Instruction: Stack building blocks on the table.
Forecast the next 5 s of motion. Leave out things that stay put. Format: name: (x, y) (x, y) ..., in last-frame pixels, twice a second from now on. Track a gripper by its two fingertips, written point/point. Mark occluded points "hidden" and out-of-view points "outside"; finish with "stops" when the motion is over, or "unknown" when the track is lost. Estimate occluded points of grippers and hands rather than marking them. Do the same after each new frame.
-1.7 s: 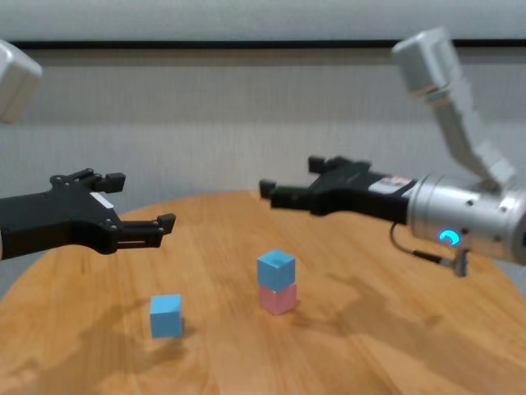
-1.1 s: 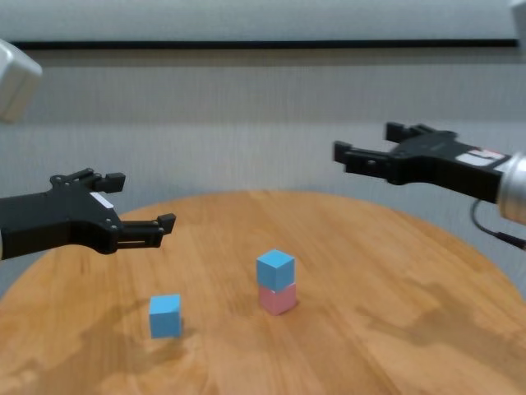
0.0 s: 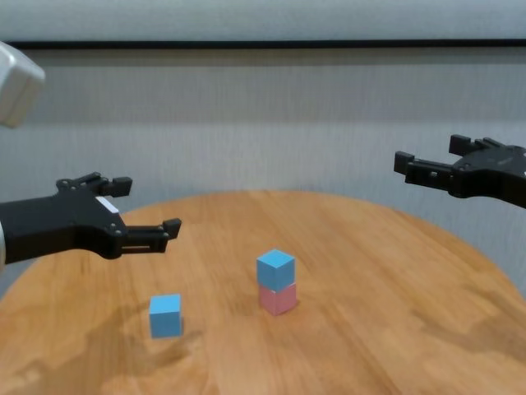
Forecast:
robot's left gripper: (127, 177)/(172, 215) (133, 191)/(175, 230) (138, 210)/(177, 248) (145, 233)/(182, 272) (148, 252)/(185, 292) (148, 262)/(185, 301) (150, 270)/(187, 308) (156, 275)/(192, 312) (156, 279)/(193, 316) (158, 281)/(193, 317) (163, 286)/(191, 314)

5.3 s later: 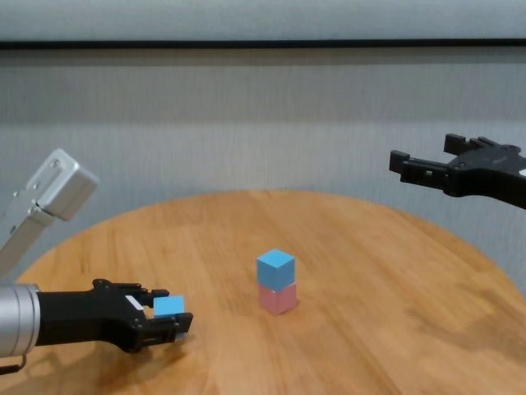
blue cube: (169, 318) (184, 278) (199, 239) (215, 200) (245, 204) (264, 214) (275, 224) (279, 232) (278, 238) stops
robot's left gripper: (164, 289)/(188, 312) (163, 286)/(183, 305) (173, 240)/(193, 259) (208, 181)/(228, 202) (243, 174)/(263, 195) (261, 186)/(281, 207) (271, 196)/(292, 214) (276, 205)/(296, 222) (276, 211)/(296, 228) stops

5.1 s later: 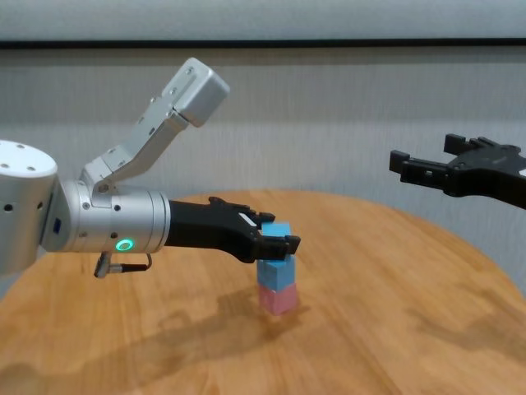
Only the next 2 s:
robot's left gripper: (273, 211)/(296, 231) (266, 192)/(299, 220) (237, 150)/(276, 181) (193, 126)/(235, 157) (187, 124)/(229, 155)

